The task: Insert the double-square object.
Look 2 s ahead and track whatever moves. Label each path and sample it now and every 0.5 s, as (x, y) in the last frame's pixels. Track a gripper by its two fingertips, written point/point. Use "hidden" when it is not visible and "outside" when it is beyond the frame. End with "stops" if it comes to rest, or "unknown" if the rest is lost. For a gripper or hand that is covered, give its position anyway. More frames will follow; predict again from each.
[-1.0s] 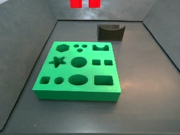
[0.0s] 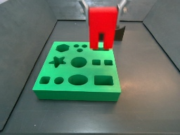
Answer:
red double-square block: (102, 26) (101, 42) (104, 46) (105, 53) (105, 57)
robot gripper: (88, 25)/(118, 27) (88, 40)/(115, 41) (92, 45)/(117, 46) (93, 51)/(118, 52) (94, 55)/(118, 57)

